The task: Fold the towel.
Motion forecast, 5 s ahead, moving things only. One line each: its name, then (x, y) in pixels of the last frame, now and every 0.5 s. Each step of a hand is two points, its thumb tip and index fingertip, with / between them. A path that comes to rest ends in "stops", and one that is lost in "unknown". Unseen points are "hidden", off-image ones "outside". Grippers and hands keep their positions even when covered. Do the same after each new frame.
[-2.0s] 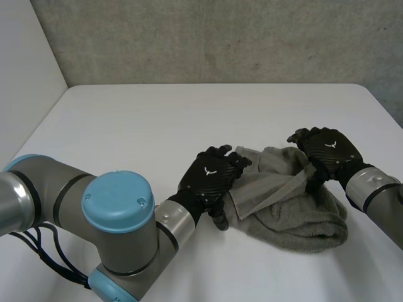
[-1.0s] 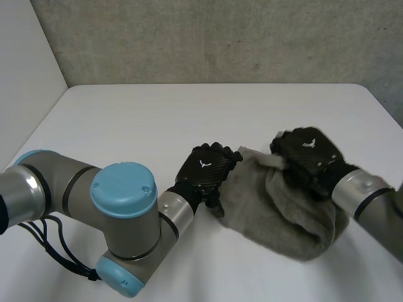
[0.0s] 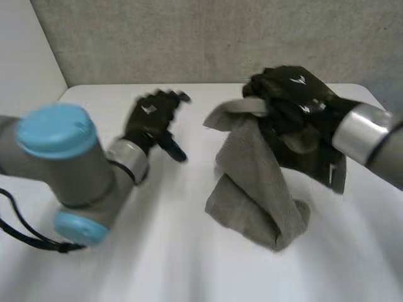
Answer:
grey towel: (271, 171) (210, 192) (204, 196) (211, 196) (218, 196) (225, 199) (227, 201) (210, 195) (194, 189) (187, 184) (193, 183)
left hand: (183, 159)/(189, 100) (118, 96)/(108, 32) (117, 111)/(110, 52) (132, 146)/(134, 93) (146, 182)/(158, 135) (165, 187)/(177, 153) (178, 189)/(191, 166) (166, 207)/(183, 179) (154, 226)/(175, 192) (153, 236)/(178, 197) (161, 235)/(188, 196)
right hand: (266, 120)/(246, 94) (242, 176)/(211, 139) (245, 195)/(214, 158) (254, 205)/(225, 172) (264, 215)/(237, 185) (272, 230)/(248, 205) (279, 240)/(257, 219) (282, 223)/(263, 203) (286, 207)/(269, 187) (302, 186)/(286, 158) (304, 170)/(286, 129)

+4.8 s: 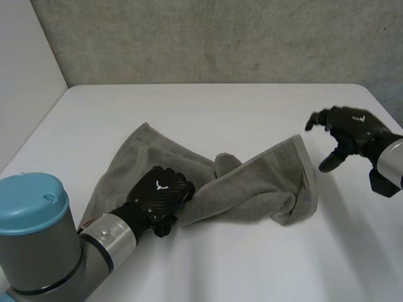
grey towel: (193, 183) (193, 183) (204, 179) (216, 174) (222, 162) (219, 141) (216, 119) (199, 73) (206, 136) (215, 140) (211, 149)
left hand: (163, 233)/(190, 194) (159, 238)/(186, 200) (149, 222)/(172, 187) (142, 214)/(159, 185) (134, 190)/(144, 164) (123, 140)/(128, 114) (112, 90)/(112, 64) outside (100, 158)/(112, 135) (93, 166)/(106, 147) (100, 174)/(113, 157)
right hand: (322, 169)/(307, 128) (275, 173)/(253, 131) (288, 143)/(274, 120) (338, 140)/(329, 119) (363, 123)/(357, 103) (351, 84)/(344, 63) (340, 44)/(330, 24) outside (314, 143)/(299, 122) (341, 145)/(330, 127) (344, 148)/(333, 130)

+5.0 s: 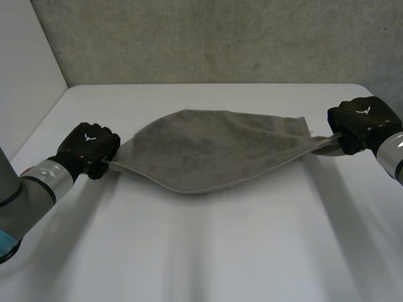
grey towel: (211, 149) (211, 155) (217, 152) (183, 25) (192, 96) (204, 151) (214, 165) (214, 163) (213, 162) (223, 165) (233, 170)
left hand: (100, 174)/(113, 157) (71, 150)/(88, 133) (98, 157)/(110, 143) outside outside (68, 147)/(77, 133) (89, 144)/(99, 130) (112, 147)/(124, 113) (110, 150)/(124, 98) (104, 153)/(119, 96) (104, 157)/(118, 99)
right hand: (344, 148)/(333, 130) (360, 129)/(347, 116) (344, 153)/(331, 140) outside outside (347, 150)/(332, 137) (348, 150)/(333, 136) (329, 144)/(312, 115) (329, 174)/(310, 137) (331, 158)/(316, 127) (300, 127)/(289, 103)

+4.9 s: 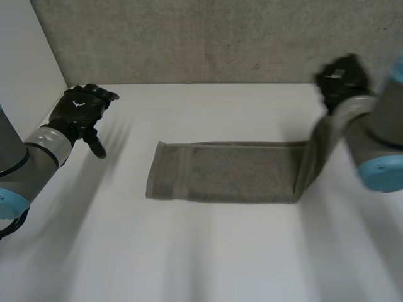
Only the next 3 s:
grey towel: (237, 171) (217, 170) (215, 170) (203, 172) (194, 174) stops
left hand: (103, 156)/(117, 98) (109, 161)/(122, 103) (155, 173)/(178, 114) (142, 157)/(157, 95) (139, 153)/(147, 90) (169, 181)/(173, 122) (163, 169)/(165, 105)
right hand: (329, 111)/(320, 87) (183, 190)/(166, 164) (278, 206)/(254, 171) (220, 211)/(194, 186) (183, 210)/(156, 186) (226, 180)/(202, 130) (237, 149)/(214, 93)

